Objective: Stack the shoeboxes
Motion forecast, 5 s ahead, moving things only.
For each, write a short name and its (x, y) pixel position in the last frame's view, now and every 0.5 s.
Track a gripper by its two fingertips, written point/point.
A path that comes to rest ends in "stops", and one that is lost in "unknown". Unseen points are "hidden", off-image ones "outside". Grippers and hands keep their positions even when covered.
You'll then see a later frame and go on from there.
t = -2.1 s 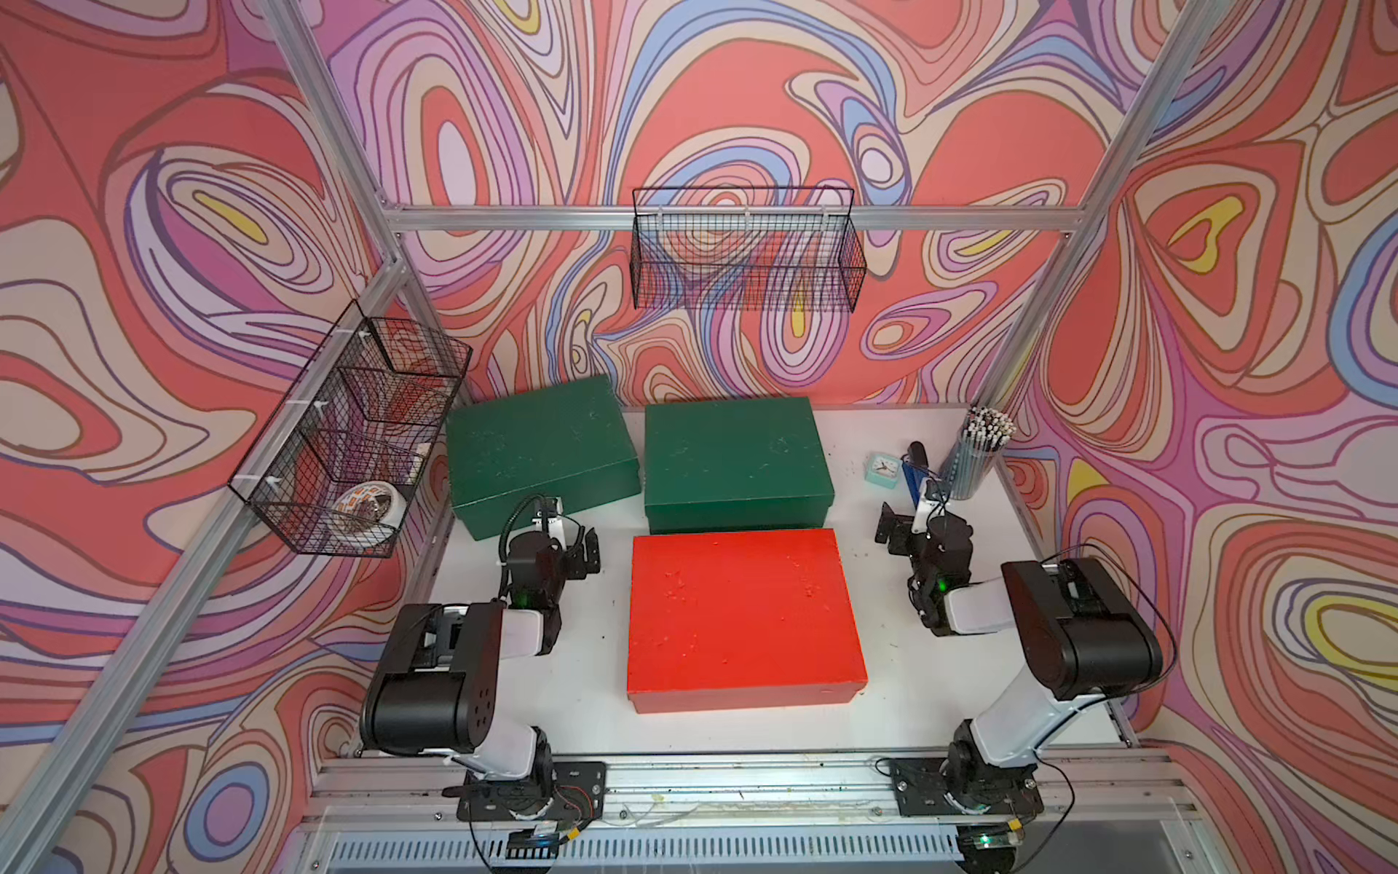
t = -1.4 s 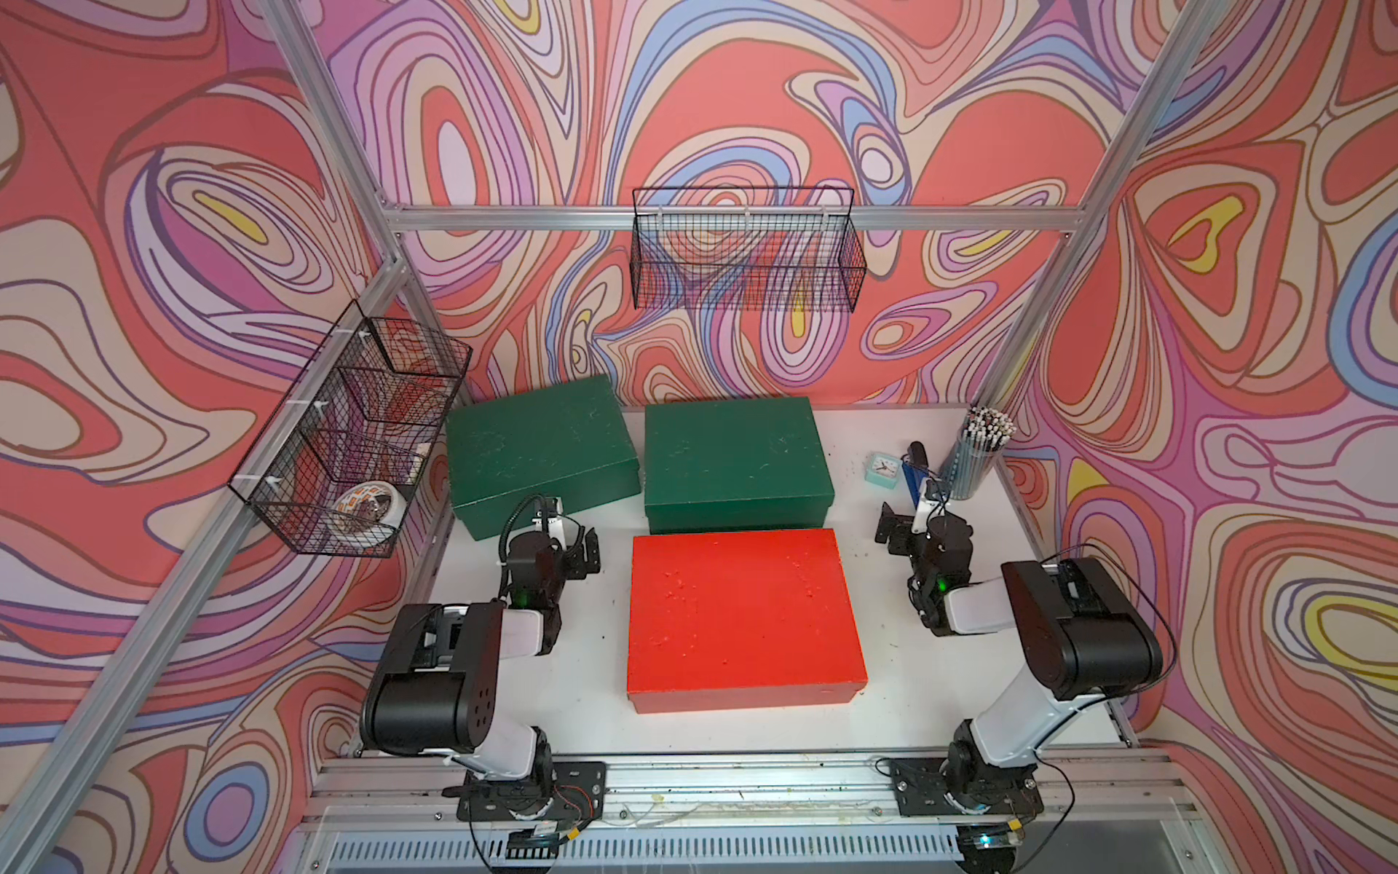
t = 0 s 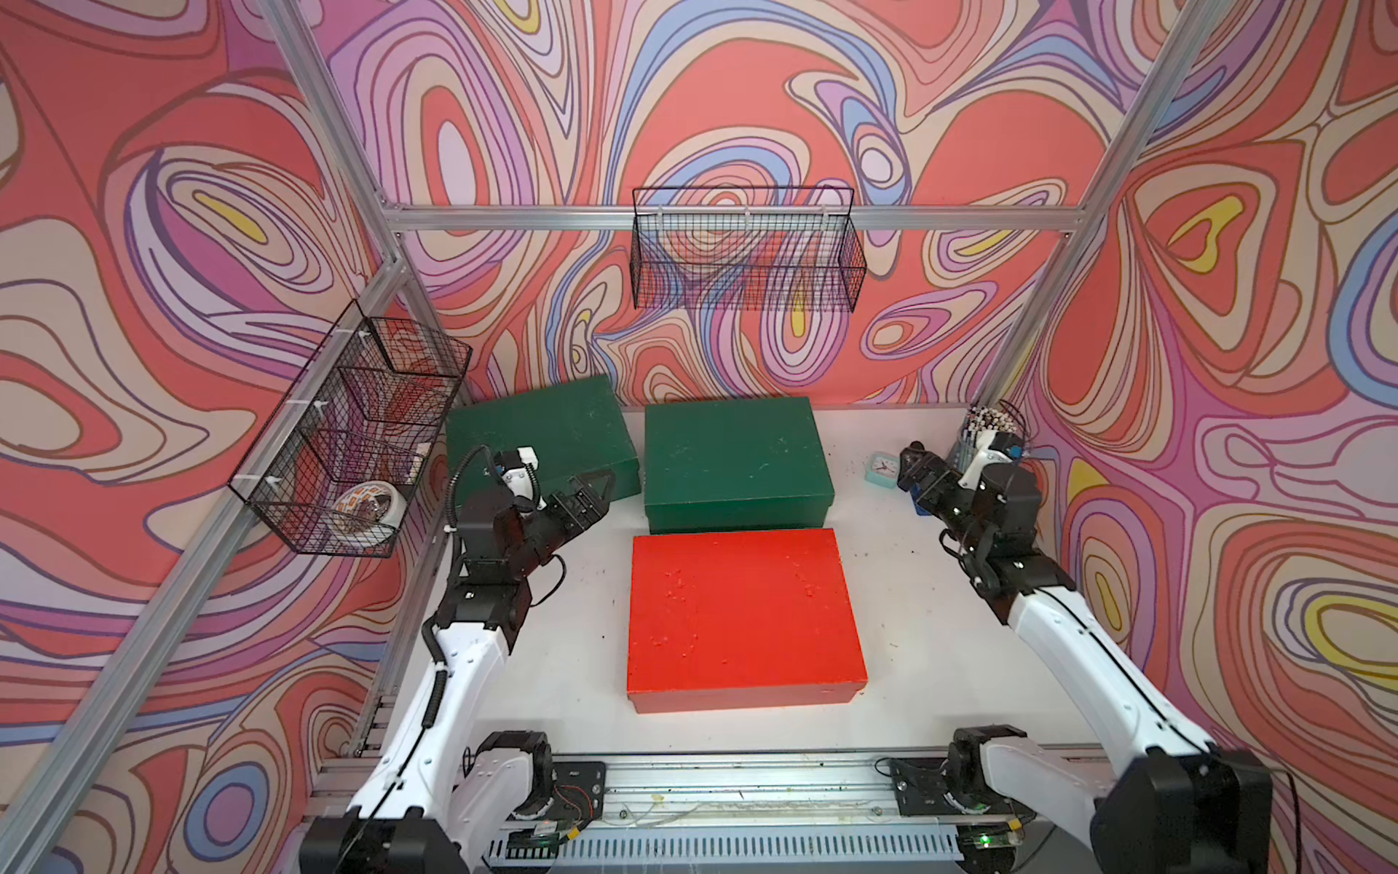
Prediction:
dark green shoebox: (736, 465) (736, 465) (737, 465) (742, 468) (750, 489) (753, 498) stops
robot's left gripper: (581, 498)/(613, 474) (631, 456)/(670, 438) (638, 467)/(677, 451) (655, 481)/(688, 466) (658, 516)/(692, 504) (657, 524)/(697, 512) (614, 518)/(661, 504) (596, 624)/(640, 607) (628, 644)/(662, 627) (639, 636)/(671, 618) (630, 634)/(663, 615)
robot's right gripper: (904, 451)/(944, 478) (851, 424)/(888, 448) (815, 435)/(850, 456) (794, 446)/(830, 465) (798, 475)/(836, 494) (808, 487)/(848, 508) (846, 477)/(890, 502) (851, 556)/(888, 581) (821, 596)/(851, 618) (813, 595)/(843, 617) (802, 595)/(836, 616)

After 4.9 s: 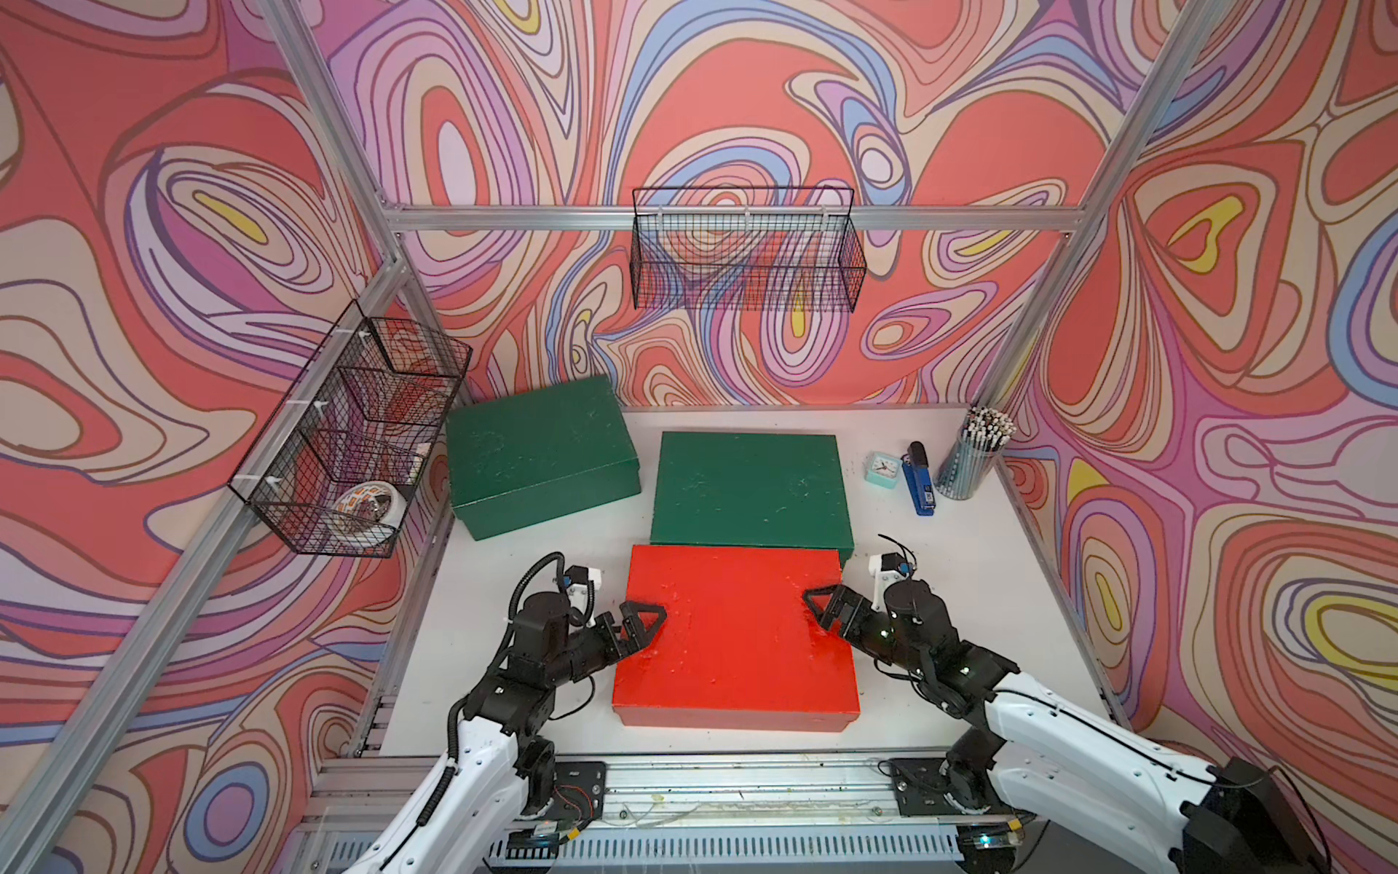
red shoebox: (736, 638) (727, 647) (710, 645) (699, 607) (727, 551) (745, 510) (749, 493) (754, 486) (762, 481) (770, 475) (771, 474)
robot's left gripper: (633, 632)/(665, 614) (623, 647)/(656, 626) (604, 628)/(640, 605) (587, 598)/(625, 573) (610, 571)/(654, 541) (648, 508)/(695, 480) (647, 484)/(698, 463) (656, 471)/(708, 454) (661, 461)/(713, 447) (661, 425)/(711, 411) (665, 430)/(711, 416)
robot's right gripper: (804, 595)/(838, 616) (792, 599)/(829, 618) (779, 598)/(820, 613) (770, 556)/(817, 568) (771, 477)/(824, 488) (818, 415)/(864, 440) (815, 432)/(857, 457) (822, 431)/(862, 457) (829, 417)/(869, 443) (838, 397)/(878, 425) (834, 410)/(873, 438)

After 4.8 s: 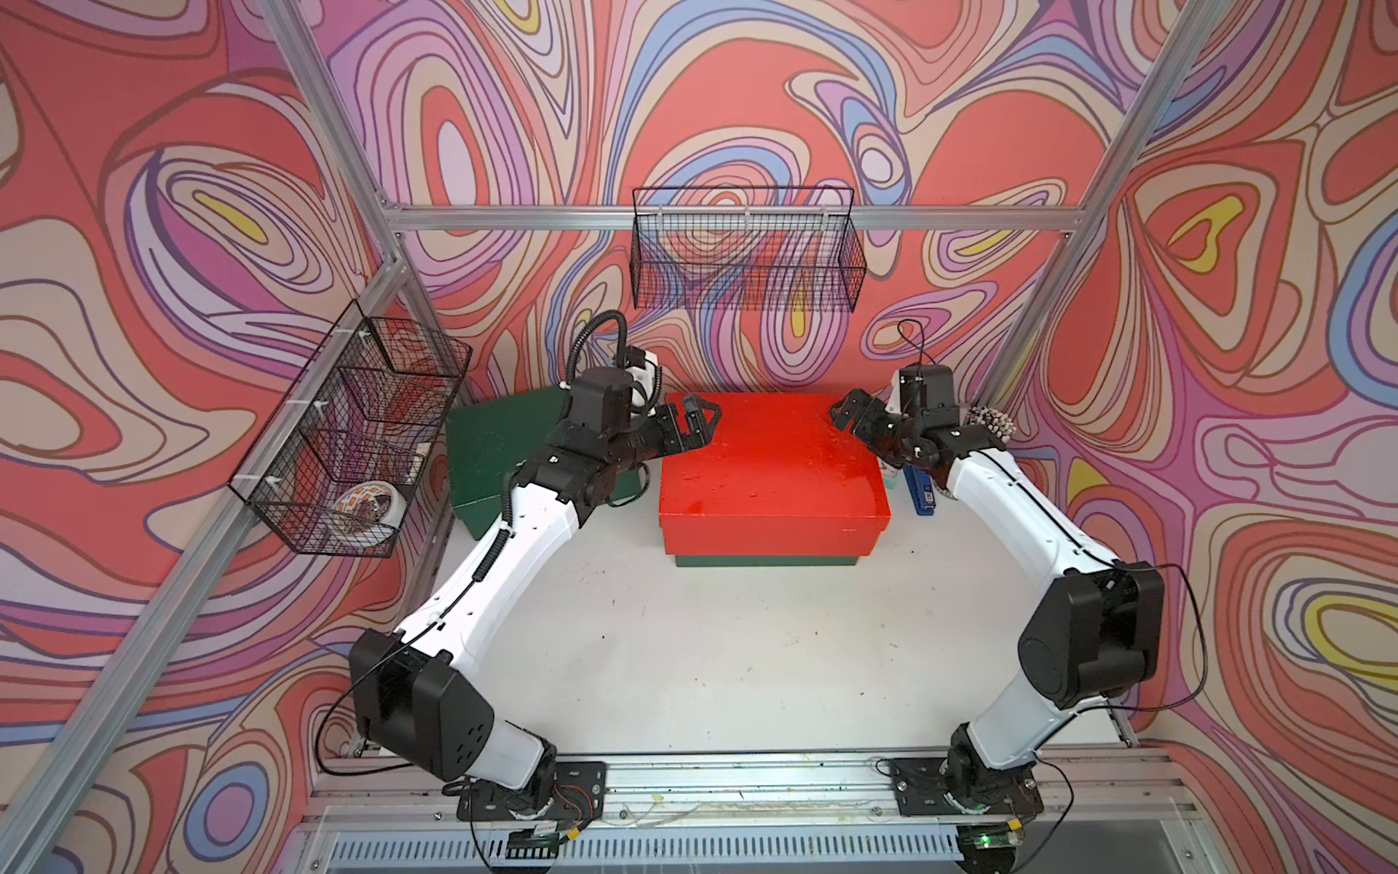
robot's left gripper: (671, 423)/(719, 410) (648, 428)/(695, 413) (616, 533)/(661, 529) (629, 564)/(671, 560) (642, 555)/(682, 548) (647, 543)/(688, 534) (649, 534)/(690, 524) (651, 535)/(692, 524) (659, 524)/(699, 513) (661, 516)/(701, 508) (643, 506)/(687, 502)
robot's right gripper: (833, 409)/(872, 438) (844, 403)/(885, 432) (898, 470)/(937, 495) (868, 520)/(901, 543) (861, 516)/(895, 541) (857, 514)/(891, 539) (854, 514)/(889, 539) (855, 513)/(890, 539) (855, 512)/(890, 537) (862, 505)/(896, 529) (865, 497)/(899, 521)

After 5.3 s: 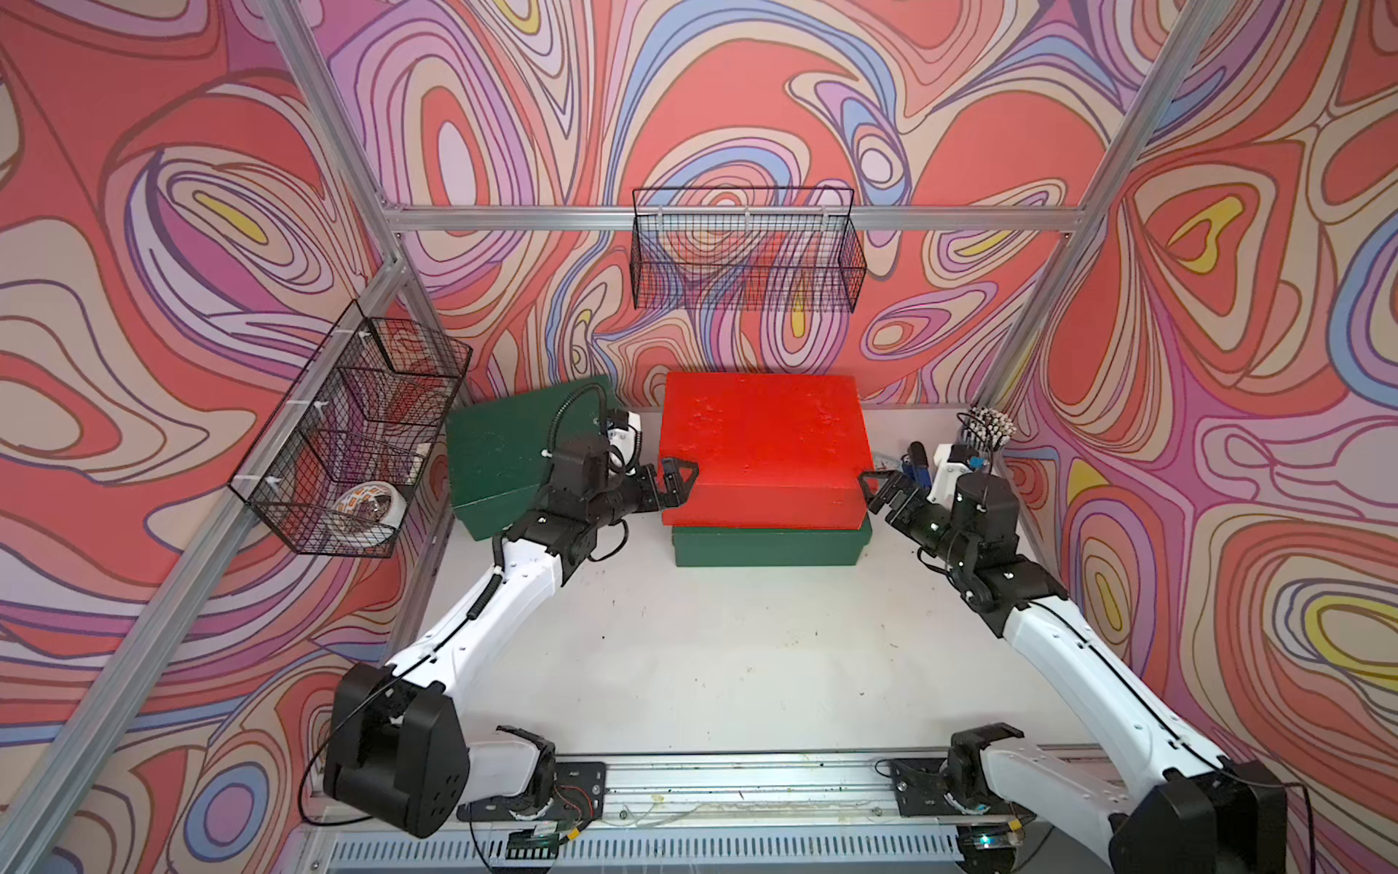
robot's left gripper: (653, 475)/(698, 469) (671, 480)/(711, 472) (649, 476)/(693, 469) (566, 534)/(615, 514) (568, 548)/(605, 519) (583, 523)/(602, 487) (567, 504)/(578, 467) (564, 493)/(572, 457) (564, 496)/(571, 462) (562, 480)/(565, 465) (560, 503)/(562, 491)
robot's right gripper: (862, 474)/(896, 499) (856, 472)/(891, 497) (872, 465)/(909, 490) (911, 491)/(950, 518) stops

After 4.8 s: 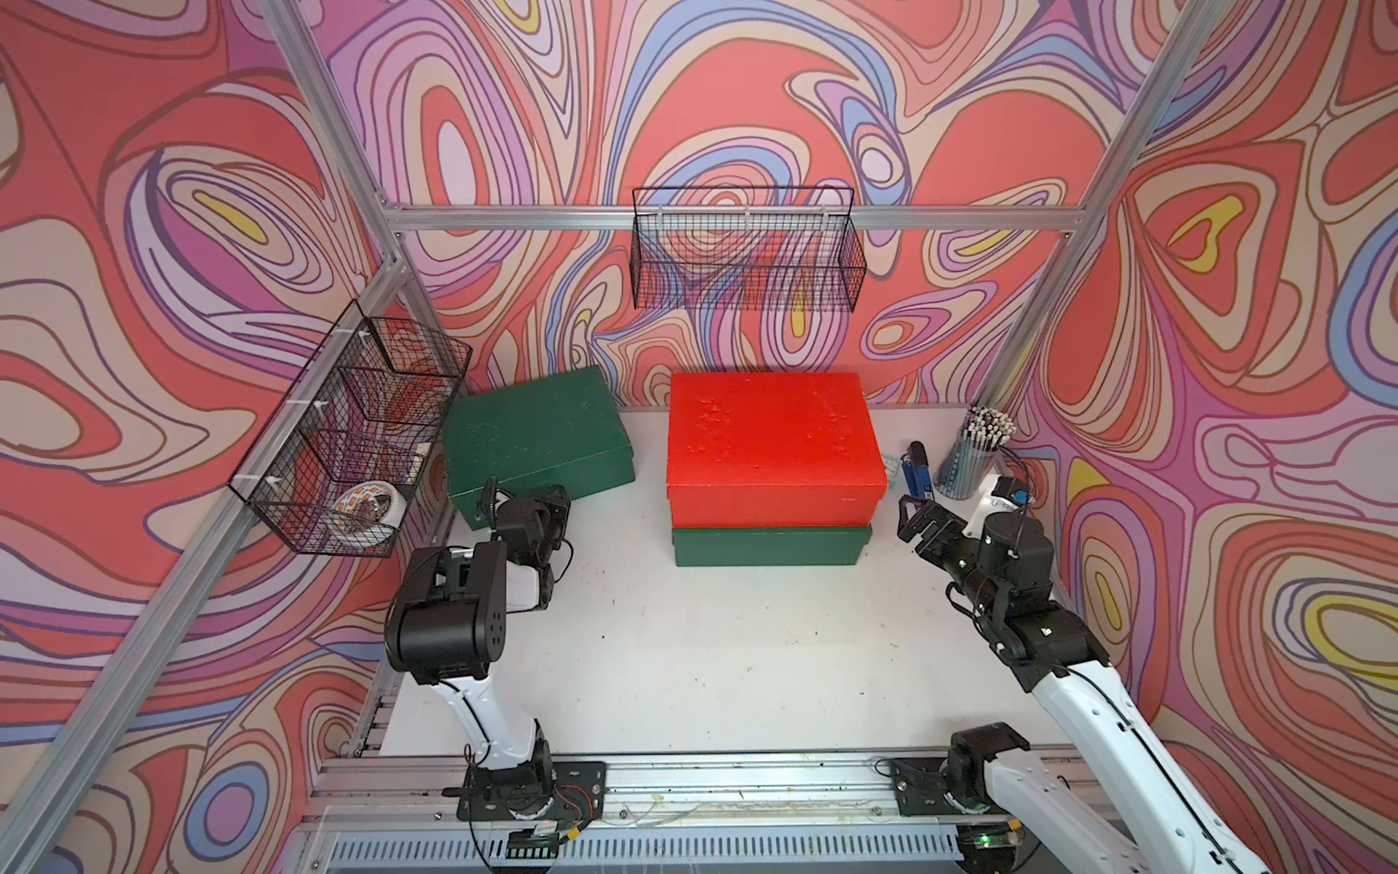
dark green shoebox: (537, 446) (537, 446) (537, 446) (537, 446) (525, 457) (520, 474) (520, 485) (520, 485) (520, 485) (518, 487) (514, 504)
robot's left gripper: (559, 497)/(561, 486) (559, 438)/(570, 413) (605, 392)/(648, 370) (592, 425)/(639, 414) (578, 452)/(621, 443) (571, 489)/(613, 476) (589, 441)/(639, 428) (565, 402)/(613, 389) (550, 389)/(598, 383) (547, 400)/(595, 398) (556, 446)/(603, 436)

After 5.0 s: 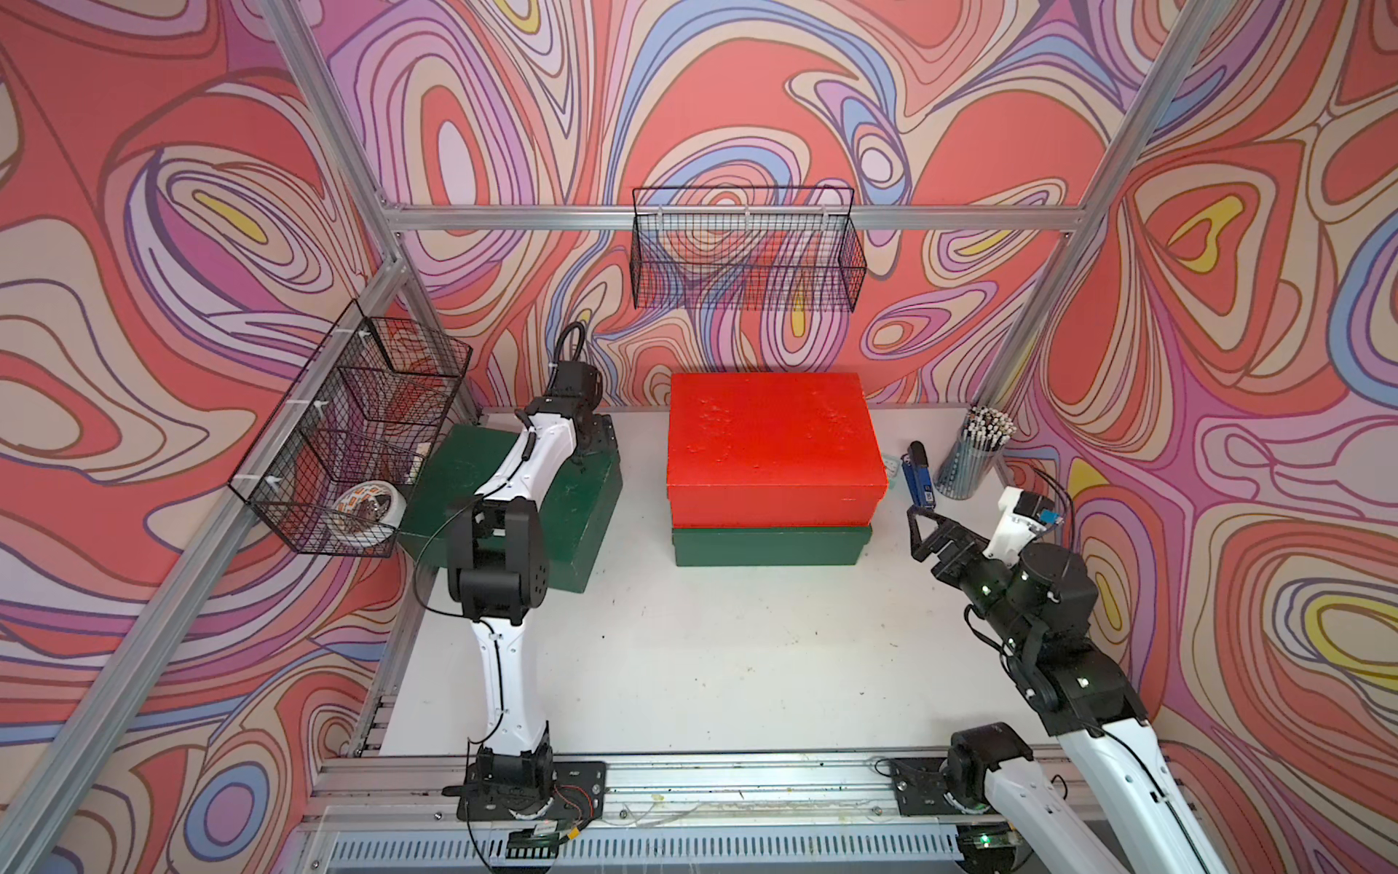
dark green shoebox: (513, 505) (520, 544) (526, 579) (553, 599) (553, 599) (553, 599) (550, 596) (554, 594) (564, 594) (579, 597) (585, 599)
robot's left gripper: (556, 450)/(603, 440) (570, 502)/(614, 481) (582, 545)/(626, 524) (611, 561)/(657, 544) (580, 560)/(634, 538) (539, 605)/(596, 585) (540, 610)/(597, 593) (542, 611)/(599, 593) (544, 610)/(601, 592) (547, 574)/(606, 556) (515, 543)/(572, 514)
robot's right gripper: (912, 509)/(954, 531) (911, 527)/(951, 547) (892, 530)/(926, 544) (817, 547)/(845, 557) (715, 597)/(744, 604) (664, 603)/(686, 614) (643, 602)/(660, 614) (639, 605)/(647, 611) (657, 608)/(666, 614) (687, 610)/(696, 616) (723, 619)/(739, 627)

